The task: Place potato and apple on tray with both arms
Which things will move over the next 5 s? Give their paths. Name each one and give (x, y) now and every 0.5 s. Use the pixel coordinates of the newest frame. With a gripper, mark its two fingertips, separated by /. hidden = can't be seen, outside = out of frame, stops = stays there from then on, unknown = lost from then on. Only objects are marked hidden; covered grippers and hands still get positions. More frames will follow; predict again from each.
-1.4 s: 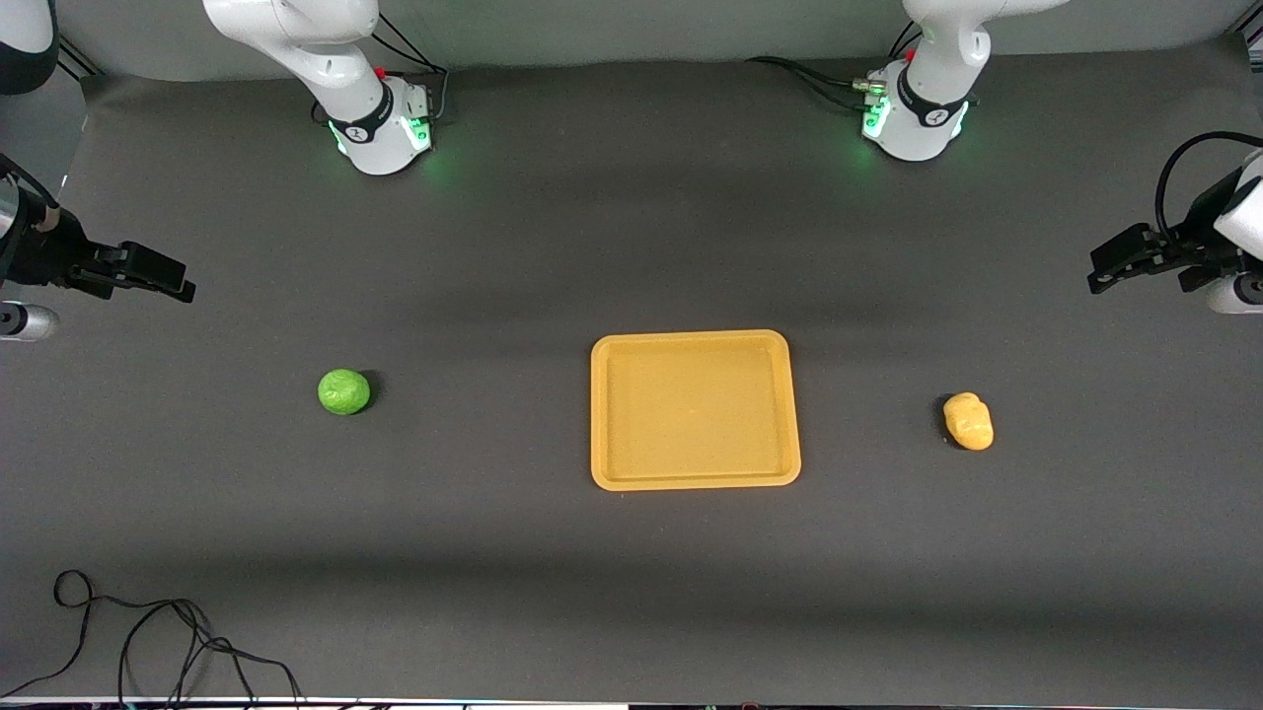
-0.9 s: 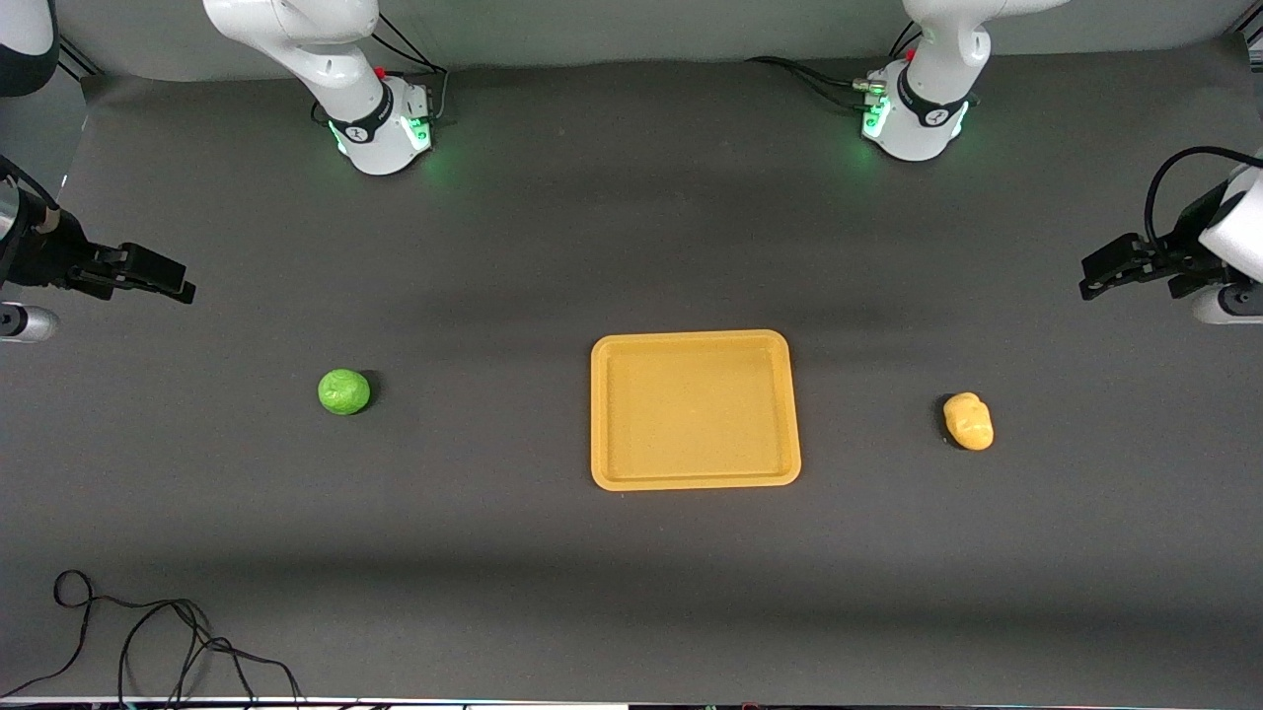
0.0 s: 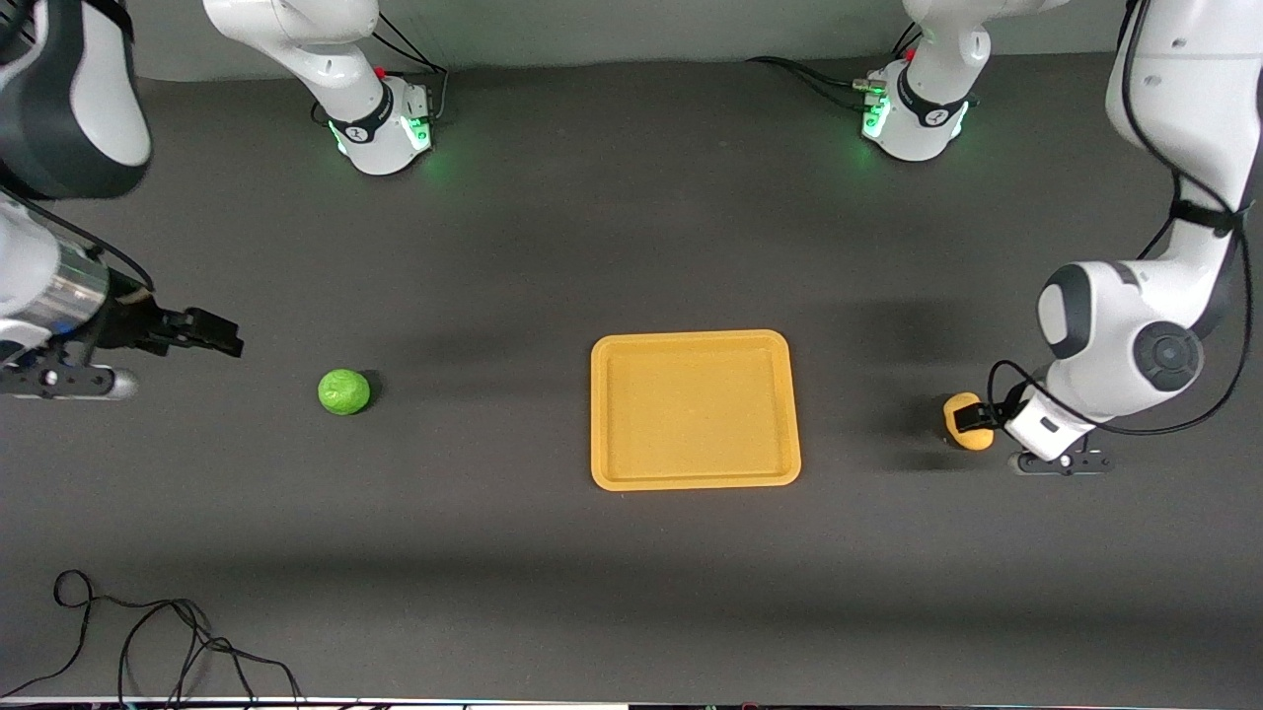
green apple: (343, 391) (343, 391) (344, 391) (364, 397) (384, 403) (414, 408) (532, 406) (650, 405) (665, 406) stops
yellow potato: (967, 420) (965, 420) (890, 398) (847, 398) (803, 397) (764, 396) stops
robot's left gripper: (960, 428)/(1015, 427) (951, 434)/(988, 433) (871, 413)/(910, 408) (745, 389)/(782, 382) (735, 408)/(786, 398) (771, 435)/(827, 423) (966, 426)/(1036, 420) (1076, 346)/(1159, 343) (1088, 322)/(1173, 320) stops
robot's right gripper: (169, 348)/(236, 350) (255, 377)/(311, 379) (304, 394)/(353, 397) (323, 400)/(361, 402) (306, 396)/(348, 395) (401, 421)/(447, 421) (587, 419)/(632, 422) (640, 408)/(683, 411) (644, 408)/(686, 411) (637, 413)/(690, 416) (572, 423)/(631, 432)

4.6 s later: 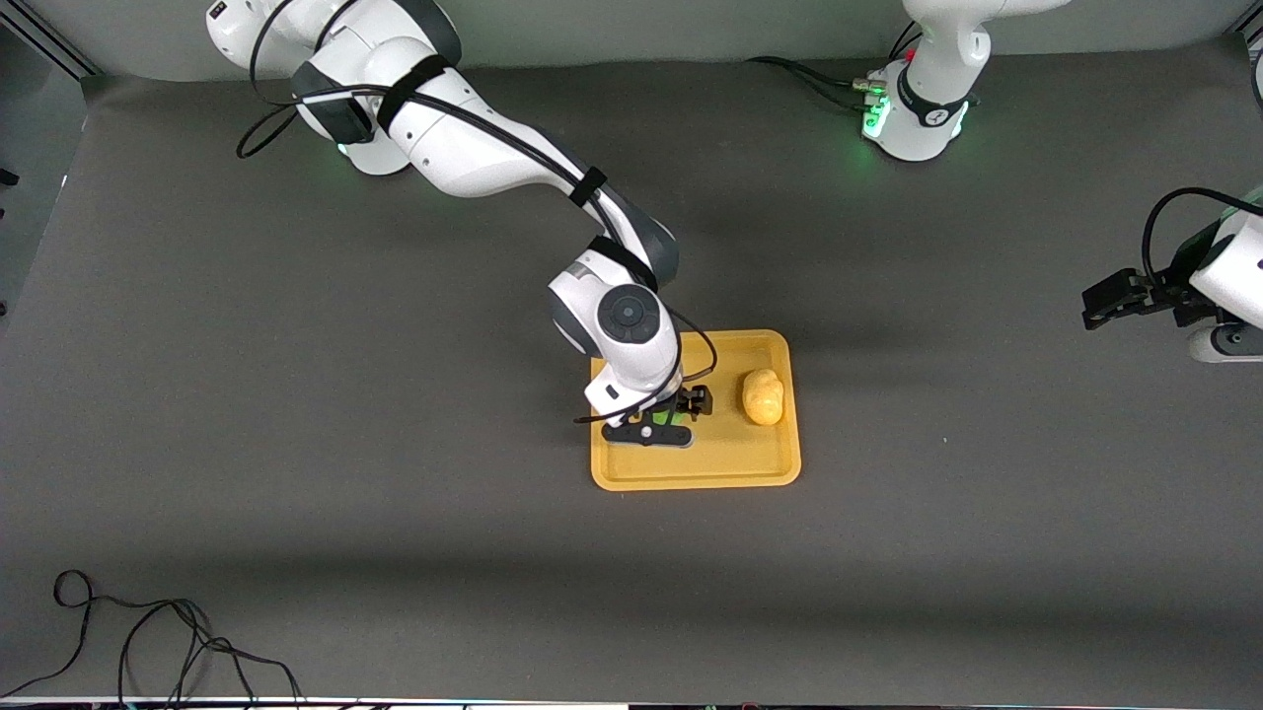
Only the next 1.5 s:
robot's right gripper: (637, 414)/(690, 417) (556, 424)/(615, 433) (358, 416)/(419, 433) (195, 361)/(262, 379)

